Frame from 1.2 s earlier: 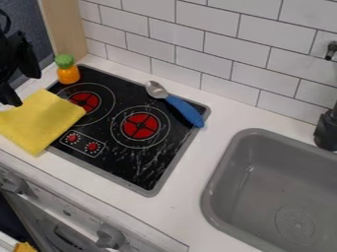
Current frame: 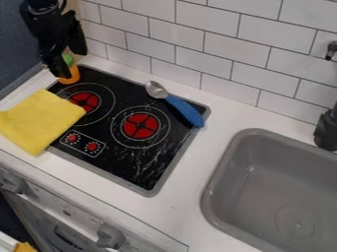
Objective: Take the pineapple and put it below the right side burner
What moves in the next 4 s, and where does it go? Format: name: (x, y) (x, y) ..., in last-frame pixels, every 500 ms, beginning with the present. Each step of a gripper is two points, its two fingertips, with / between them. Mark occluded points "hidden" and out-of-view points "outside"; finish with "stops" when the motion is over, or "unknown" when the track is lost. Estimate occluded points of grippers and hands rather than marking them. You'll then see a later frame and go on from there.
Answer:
orange toy pineapple with green top: (67, 70) (67, 70) (67, 70) (69, 72) (71, 68) (79, 78) (90, 103) (101, 129) (108, 144)
black robot gripper: (68, 77)/(84, 54) (68, 78)/(82, 58) (67, 79)/(79, 62) (68, 81)/(80, 66) (71, 78)/(83, 63) (77, 91)/(93, 73) (86, 119)/(107, 97) (94, 148)/(120, 122) (99, 165)/(128, 136)

